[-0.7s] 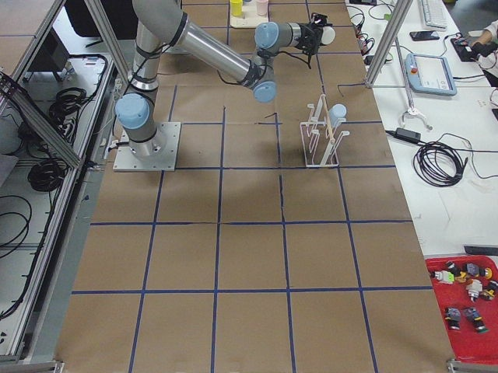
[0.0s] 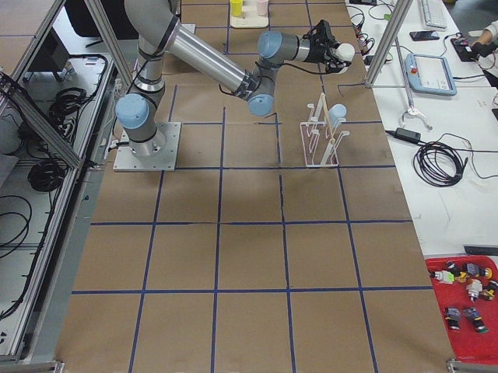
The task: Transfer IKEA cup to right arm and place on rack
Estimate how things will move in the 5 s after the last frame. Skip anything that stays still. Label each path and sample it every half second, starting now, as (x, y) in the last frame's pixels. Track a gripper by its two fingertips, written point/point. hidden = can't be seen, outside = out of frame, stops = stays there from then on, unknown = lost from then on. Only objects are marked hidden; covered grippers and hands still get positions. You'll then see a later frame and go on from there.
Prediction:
white cup: (343, 56) (349, 80) (355, 103) (359, 125) (353, 130) (346, 136) (341, 140) stops
robot's right gripper: (346, 49)/(351, 64) (361, 82)/(367, 96) (368, 112)/(373, 125) (364, 117)/(368, 131) (358, 120)/(362, 133) (352, 122)/(356, 137) (351, 118)/(357, 136) (361, 102)/(368, 121) (353, 83)/(359, 102) (320, 71)/(324, 88) (279, 46)/(281, 61)

